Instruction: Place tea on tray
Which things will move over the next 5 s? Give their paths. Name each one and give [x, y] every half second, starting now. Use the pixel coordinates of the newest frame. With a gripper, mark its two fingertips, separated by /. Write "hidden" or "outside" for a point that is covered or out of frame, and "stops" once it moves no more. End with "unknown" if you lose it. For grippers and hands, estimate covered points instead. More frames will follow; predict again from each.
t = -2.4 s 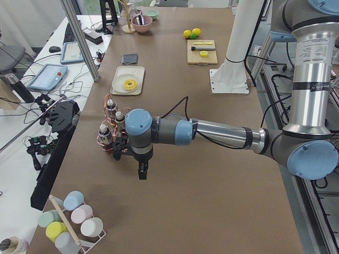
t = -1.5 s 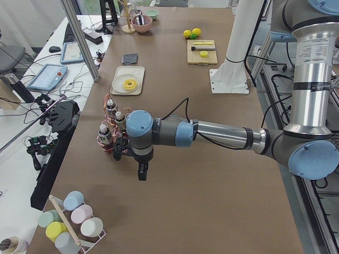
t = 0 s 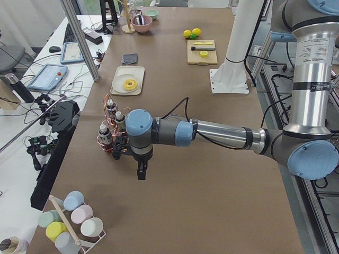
robot's left gripper: [143, 177]/[146, 158] [144, 177]/[146, 158] [144, 178]/[147, 159] [143, 176]/[145, 157] [134, 163]/[140, 145] [132, 142]/[138, 126] [134, 120]/[140, 106] [133, 119]/[140, 106] [133, 119]/[139, 106] [126, 119]/[131, 107] [122, 119]/[126, 108]

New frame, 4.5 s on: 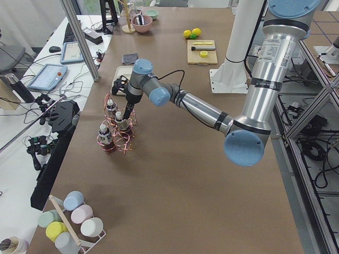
tea bottle with white cap: [123, 124] [123, 124] [123, 124] [123, 124] [123, 124] [123, 124] [123, 123] [122, 121] [119, 115] [125, 110] [130, 105]
robot's left gripper: [126, 119]/[131, 107] [122, 119]/[126, 108] [120, 120]/[124, 109] [117, 118]/[120, 109] [115, 120]/[119, 110] [116, 120]/[119, 112] [117, 117]/[119, 113] [114, 114]/[116, 110] [111, 105]/[113, 100] [113, 96]/[114, 92] [127, 91]/[128, 87]

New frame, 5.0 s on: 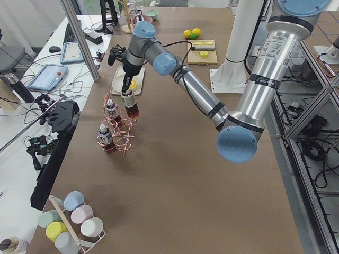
tea bottle with white cap: [130, 104] [150, 92] [160, 81] [166, 71] [171, 67] [173, 69] [174, 70] stops
robot's left gripper: [128, 91]/[129, 86] [148, 81]/[148, 77] [157, 68]/[156, 64] [164, 60]/[163, 57] [169, 56]/[168, 53] [172, 59]/[172, 56] [174, 61]/[173, 58] [174, 62]/[173, 59] [174, 63]/[172, 56] [172, 57]/[173, 50] [168, 65]/[168, 57]

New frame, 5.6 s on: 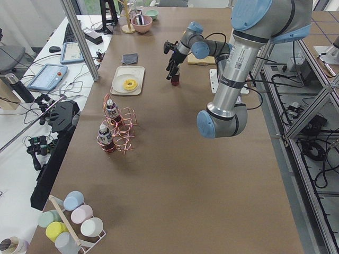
robot's left gripper: [167, 78]/[167, 70] [163, 92]/[165, 84] [153, 113]/[157, 104] [140, 144]/[147, 130] [137, 161]/[145, 145] [139, 167]/[146, 150] [139, 171]/[146, 154] [139, 173]/[146, 156] stops
robot's right gripper: outside outside [161, 5]/[162, 1] [164, 16]/[164, 13] [168, 27]/[169, 21] [172, 39]/[173, 33] [171, 52]/[171, 44] [170, 56]/[171, 49] [170, 61]/[171, 53] [172, 63]/[173, 55] [172, 63]/[173, 57]

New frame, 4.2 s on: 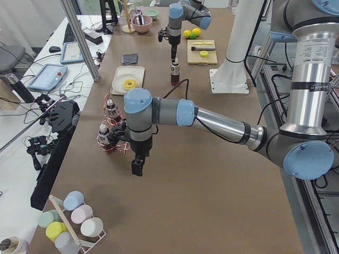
tea bottle with white cap: [175, 72] [175, 72] [175, 72] [170, 70] [156, 63] [141, 57] [130, 54] [126, 57] [127, 59] stops
robot's left gripper: [140, 175]/[146, 157] [140, 175]/[147, 157] [140, 175]/[146, 157] [139, 175]/[146, 157] [139, 174]/[146, 156] [139, 171]/[145, 153] [137, 169]/[144, 152] [136, 170]/[143, 152] [131, 174]/[139, 156] [130, 173]/[138, 155] [129, 172]/[137, 154]
robot's right gripper: [171, 62]/[172, 54] [173, 63]/[173, 56] [172, 62]/[173, 59] [170, 59]/[170, 56] [162, 50]/[163, 47] [142, 42]/[143, 40] [124, 41]/[125, 38] [120, 44]/[121, 42] [121, 48]/[122, 45] stops

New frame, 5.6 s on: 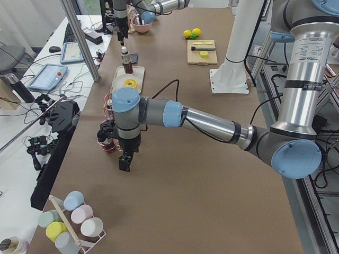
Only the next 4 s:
robot's left gripper: [127, 170]/[136, 153] [127, 169]/[136, 151] [127, 168]/[136, 151] [127, 167]/[136, 150] [128, 166]/[137, 148] [140, 172]/[147, 154] [147, 182]/[152, 163] [148, 184]/[153, 165] [147, 184]/[152, 165]
robot's right gripper: [120, 44]/[124, 37] [133, 32]/[136, 25] [149, 24]/[149, 16] [154, 10]/[153, 2] [163, 1]/outside outside stops

